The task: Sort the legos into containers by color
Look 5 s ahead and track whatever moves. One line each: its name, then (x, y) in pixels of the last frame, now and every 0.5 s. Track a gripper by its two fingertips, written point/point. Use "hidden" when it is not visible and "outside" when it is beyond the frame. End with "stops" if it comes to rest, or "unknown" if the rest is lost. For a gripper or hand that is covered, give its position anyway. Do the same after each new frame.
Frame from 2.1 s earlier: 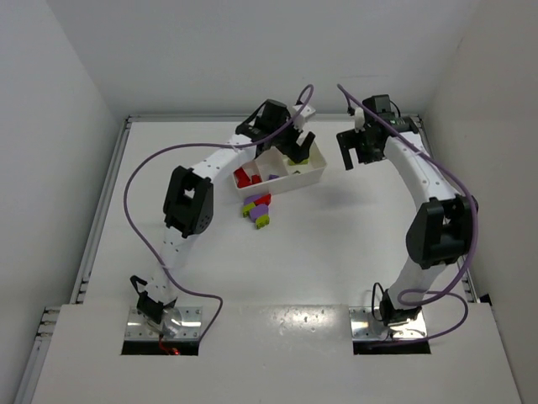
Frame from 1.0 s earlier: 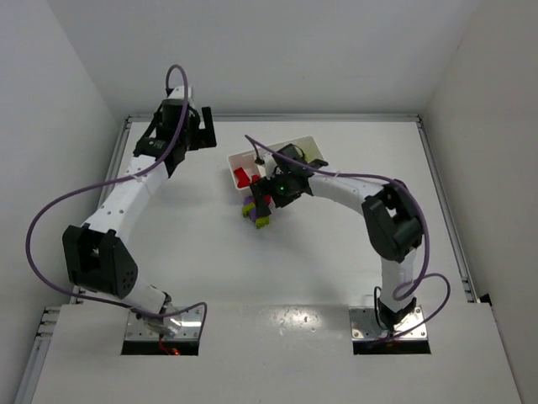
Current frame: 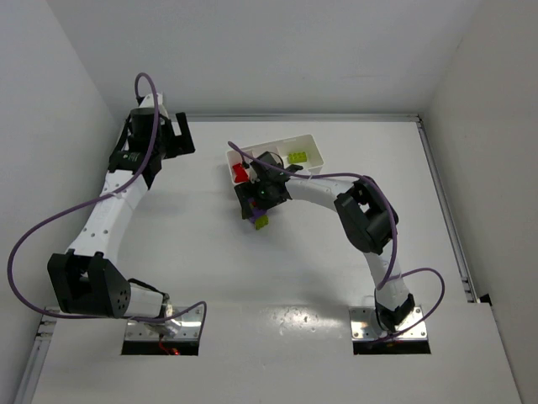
rounded purple lego: (258, 211) (258, 211) (264, 211) (274, 218) hidden hidden hidden hidden hidden (279, 162) (276, 155)
small lime green lego: (261, 221) (261, 221) (267, 220) (279, 228) hidden hidden hidden hidden hidden (282, 171) (275, 164)
red lego: (257, 201) (256, 201) hidden hidden (270, 199) (267, 199) (268, 199) (264, 214) (267, 218) stops
lime green lego: hidden (246, 211) (251, 212) (259, 220) (261, 215) (259, 217) (259, 217) (258, 229) (261, 235) stops
purple lego with orange print: hidden hidden hidden (258, 213) (261, 204) (258, 207) (260, 206) (259, 220) (269, 231) stops
robot's left gripper: (159, 145)/(189, 140) (162, 147)/(192, 143) (165, 152)/(195, 149) (202, 185)/(222, 188) (239, 197)/(247, 197) (249, 199)/(256, 200) (257, 200)/(257, 200) (260, 197)/(261, 197) (251, 197)/(258, 200) (241, 179)/(262, 185) (252, 171)/(270, 170)
robot's right gripper: (246, 216)/(268, 206) (247, 216)/(267, 205) (251, 215)/(265, 205) (263, 226)/(276, 214) (266, 219)/(278, 204) (264, 221)/(275, 204) (264, 219)/(276, 203) (268, 218)/(280, 202) (275, 201)/(292, 192) (275, 152)/(292, 162) (273, 149)/(288, 163)

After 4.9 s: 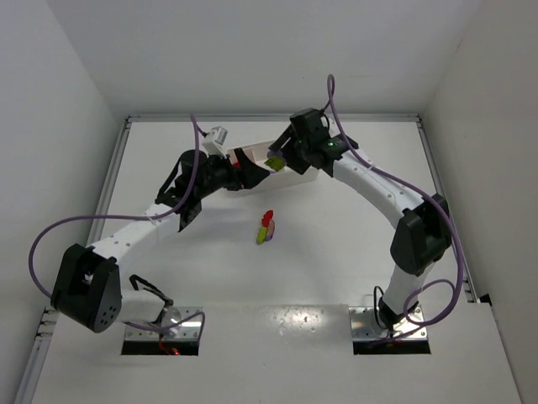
rounded purple lego: (276, 155) (277, 157) (271, 154) (270, 152) (290, 134) (271, 155) (266, 162) stops
small lime green lego: (275, 163) (277, 167) (272, 164) (270, 163) (252, 169) (220, 155) (237, 152) (291, 141) (303, 163) (303, 163) hidden
robot's left gripper: (250, 172)/(269, 171) (258, 163)/(275, 160) (265, 165)/(275, 162) (268, 162)/(274, 160) (243, 166)/(251, 166) (208, 158)/(217, 156) (235, 151)/(243, 150) (295, 136)/(302, 136) (290, 140)/(309, 140) (210, 114)/(234, 117) (187, 163)/(205, 163)
robot's right gripper: (273, 148)/(288, 162) (272, 150)/(287, 164) (265, 148)/(280, 161) (267, 144)/(282, 157) (286, 125)/(301, 137) (263, 145)/(278, 153) (269, 137)/(294, 147) (366, 112)/(402, 117) (356, 144)/(389, 141) (288, 216)/(301, 192) (283, 229)/(268, 205)

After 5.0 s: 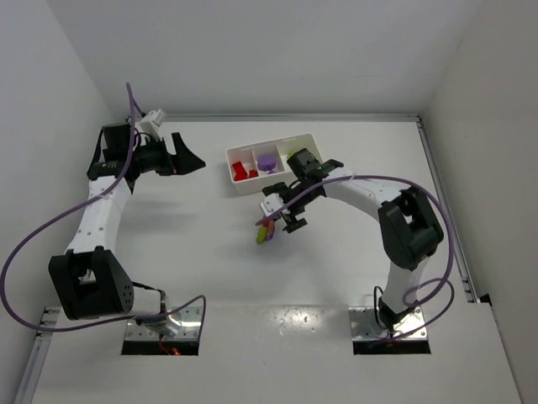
red lego: (267, 218) (267, 218) (267, 218) (267, 219) (266, 225) (268, 229) (268, 229) (268, 229) (268, 229) (274, 237) (276, 228)
lime green lego: (261, 235) (261, 235) (261, 235) (261, 235) (258, 239) (260, 244) (260, 244) (260, 244) (260, 244) (266, 251) (267, 242)
purple lego with orange print: (269, 231) (269, 231) (269, 231) (269, 231) (267, 237) (269, 242) (269, 242) (269, 242) (269, 242) (276, 249) (276, 243)
robot's left gripper: (186, 163)/(205, 163) (181, 164)/(199, 163) (181, 167)/(198, 165) (180, 168)/(196, 165) (181, 170)/(197, 166) (182, 171)/(198, 167) (184, 172)/(198, 168) (182, 172)/(196, 168) (181, 172)/(195, 168) (182, 173)/(196, 169) (220, 196)/(226, 198)
robot's right gripper: (283, 229)/(268, 205) (280, 221)/(268, 209) (275, 215)/(264, 204) (275, 223)/(263, 212) (273, 234)/(261, 225) (280, 241)/(261, 227) (281, 230)/(268, 220) (278, 228)/(267, 219) (273, 230)/(264, 223) (274, 238)/(272, 236) (284, 225)/(281, 220)

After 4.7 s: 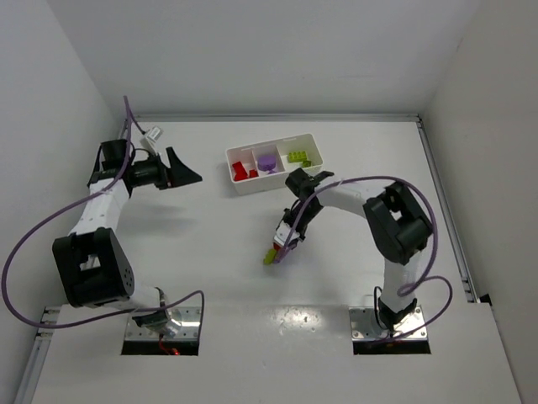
red lego: (278, 242) (274, 219) (271, 202) hidden (241, 147) (243, 167) (247, 168) (247, 168) (247, 168) hidden hidden
lime green lego: (270, 256) (265, 233) (261, 216) (260, 214) (260, 214) (260, 214) (260, 214) (260, 214) (260, 214) hidden hidden
purple lego with orange print: (281, 253) (273, 236) (267, 223) (263, 221) (263, 221) (263, 221) (263, 221) (263, 221) (266, 223) (273, 227) (275, 224)
robot's left gripper: (190, 180)/(203, 178) (239, 200)/(243, 205) (253, 206)/(257, 214) (227, 176)/(247, 187) (190, 167)/(213, 167) (199, 170)/(220, 175) (245, 204)/(248, 220) (256, 200)/(248, 219) (271, 204)/(258, 223) (275, 218)/(267, 228) (273, 212)/(261, 227)
robot's right gripper: (280, 241)/(276, 238) (280, 207)/(278, 202) (278, 201)/(277, 195) (282, 162)/(285, 158) (241, 154)/(244, 151) (235, 172)/(253, 160) (292, 142)/(316, 131) (319, 156)/(344, 148) stops

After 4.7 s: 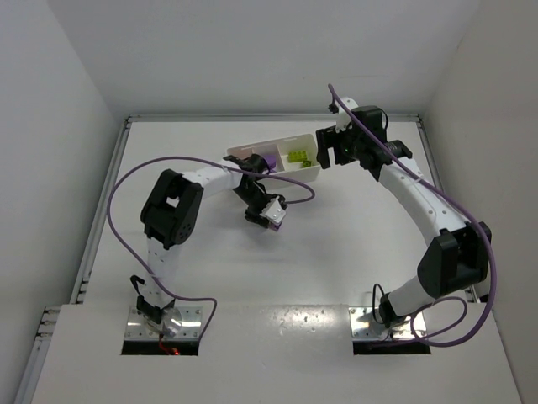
lime green lego: hidden hidden (265, 218) (267, 217) (267, 218) (267, 220) (268, 220) (270, 218) (268, 201) (271, 192) (276, 195)
purple lego with orange print: (275, 225) (274, 224) (274, 224) (276, 224) (275, 225) (275, 226) (275, 226) (277, 224) (277, 204) (281, 195) (285, 198)
robot's left gripper: (277, 216)/(267, 228) (266, 210)/(257, 224) (266, 210)/(256, 226) (267, 210)/(262, 217) (272, 208)/(260, 226) (274, 214)/(266, 226) (275, 213)/(264, 227) (273, 215)/(268, 223) (270, 195)/(269, 204) (272, 190)/(273, 197) (278, 193)/(279, 200)
robot's right gripper: (319, 157)/(343, 149) (317, 158)/(341, 149) (316, 158)/(340, 150) (317, 158)/(340, 150) (317, 158)/(340, 150) (317, 158)/(340, 150) (317, 159)/(340, 150) (317, 159)/(340, 150) (311, 190)/(324, 179) (302, 200)/(307, 185) (297, 215)/(297, 190)

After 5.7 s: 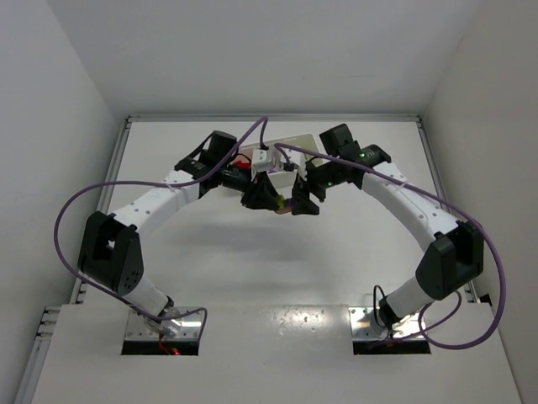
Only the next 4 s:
lime green lego: (278, 201) (278, 199) (280, 190) (291, 137) (297, 144) (293, 165) stops
purple lego with orange print: (286, 205) (286, 205) (288, 212) (311, 218) (326, 202) (308, 168) (270, 153) (270, 160) (276, 163)
robot's left gripper: (280, 199)/(279, 208) (280, 197)/(280, 206) (280, 185)/(280, 194) (291, 137)/(295, 143) (299, 138)/(307, 144) (268, 105)/(286, 108) (194, 119)/(215, 118) (193, 123)/(216, 124) (202, 159)/(226, 160)
robot's right gripper: (292, 212)/(294, 189) (290, 207)/(291, 198) (295, 216)/(295, 207) (317, 221)/(320, 213) (332, 207)/(337, 200) (311, 164)/(318, 159) (266, 150)/(272, 146) (263, 161)/(279, 152) (325, 141)/(351, 133)

